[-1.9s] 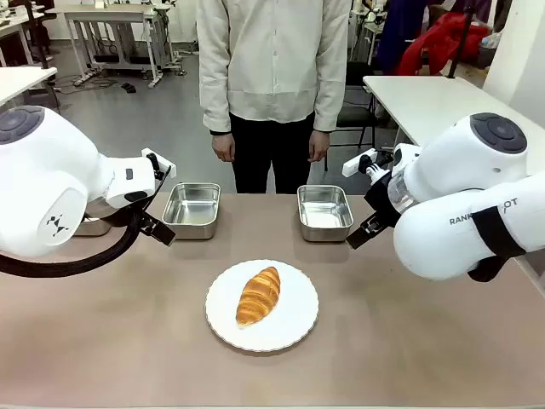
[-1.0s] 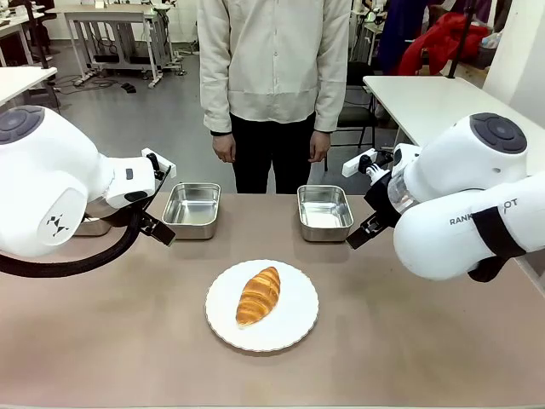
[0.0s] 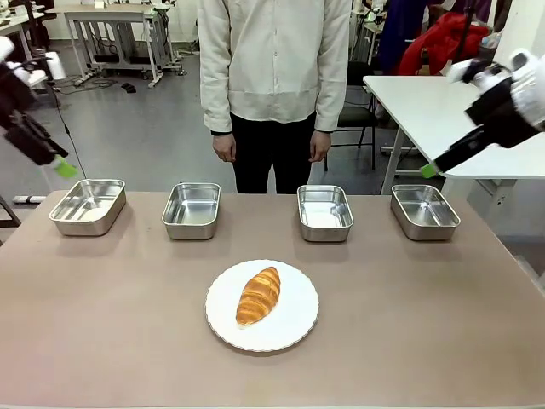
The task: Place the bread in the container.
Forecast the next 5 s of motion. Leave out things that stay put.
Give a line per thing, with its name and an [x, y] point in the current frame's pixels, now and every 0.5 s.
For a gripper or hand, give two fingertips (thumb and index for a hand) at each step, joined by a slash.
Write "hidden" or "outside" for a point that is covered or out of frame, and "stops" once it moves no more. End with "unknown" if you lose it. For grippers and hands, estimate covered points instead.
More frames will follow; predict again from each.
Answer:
robot's left gripper: [71, 179]/[68, 160] [39, 179]/[42, 159] [42, 173]/[44, 153] outside outside outside stops
robot's right gripper: [452, 157]/[429, 172] [464, 156]/[446, 171] [469, 153]/[450, 167] [496, 133]/[478, 141] [511, 127]/[495, 131] stops

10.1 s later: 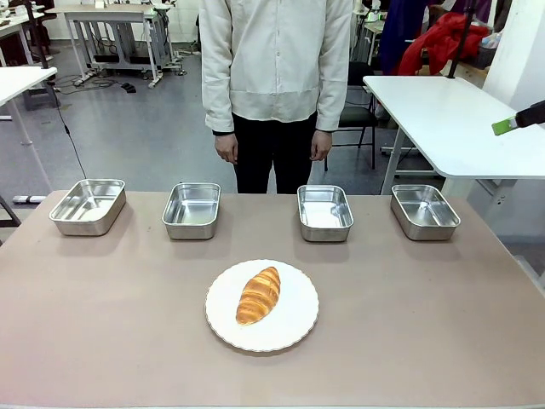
hand on the left: [236, 162]/[232, 164] [236, 162]/[232, 164] [235, 161]/[232, 163] [237, 158]/[234, 160] [249, 162]/[246, 163] [255, 164]/[252, 166] [248, 162]/[244, 165] [234, 163]/[231, 165] [228, 161]/[225, 164] stops
hand on the right: [312, 158]/[315, 161] [312, 158]/[316, 161] [315, 167]/[319, 177] [316, 174]/[323, 184] [316, 173]/[321, 186] [317, 173]/[320, 186] [316, 173]/[321, 186] [313, 173]/[321, 186] stops
robot's right gripper: [512, 125]/[496, 128] [512, 125]/[496, 128] [512, 125]/[496, 128] [512, 125]/[496, 128] [512, 125]/[496, 128] [512, 125]/[496, 128] [512, 125]/[496, 128] [463, 102]/[439, 103] [375, 148]/[336, 145] [327, 206]/[283, 195] [319, 214]/[275, 202]

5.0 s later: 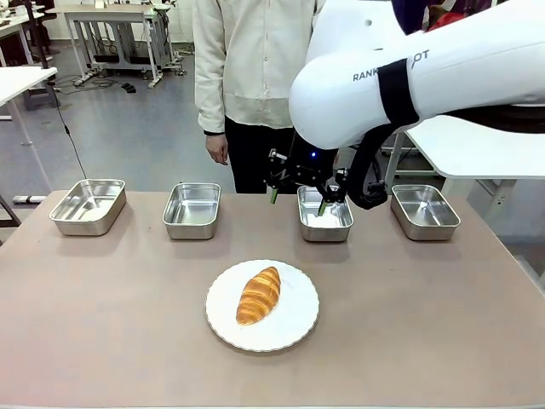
golden croissant: [258, 296] [258, 296] [258, 296] [258, 296] [258, 296] [258, 296] [257, 296] [263, 281] [281, 245] [310, 206] [335, 195]
robot's right gripper: [319, 214]/[275, 202] [312, 224]/[268, 213] [294, 265]/[250, 252] [283, 285]/[241, 272] [278, 300]/[237, 288] [276, 308]/[240, 297] [271, 307]/[249, 301] [266, 305]/[251, 301] [274, 278]/[259, 273] [317, 214]/[302, 213] [339, 209]/[326, 210]

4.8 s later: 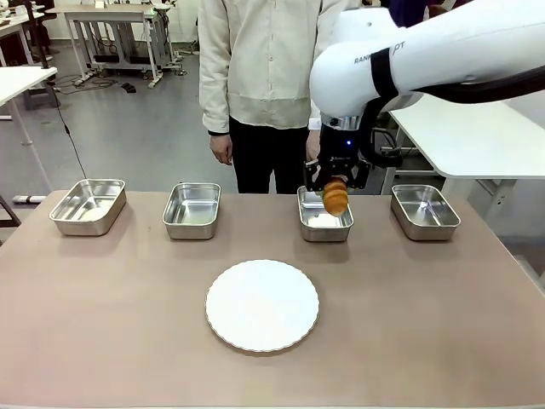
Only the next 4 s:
golden croissant: [335, 194] [335, 196] [333, 200] [330, 205] [325, 210] [325, 216] stops
hand on the right: [310, 168]/[321, 185] [310, 168]/[321, 185] [310, 169]/[321, 185] [311, 170]/[321, 185] [311, 170]/[321, 185] [311, 170]/[321, 185] [311, 170]/[321, 185] [313, 172]/[322, 180] [313, 164]/[318, 169]
robot's right gripper: [336, 204]/[322, 205] [337, 206]/[324, 207] [336, 211]/[323, 211] [341, 208]/[311, 210] [340, 206]/[313, 208] [345, 195]/[312, 197] [343, 199]/[310, 202] [335, 186]/[301, 188] [358, 183]/[318, 188]

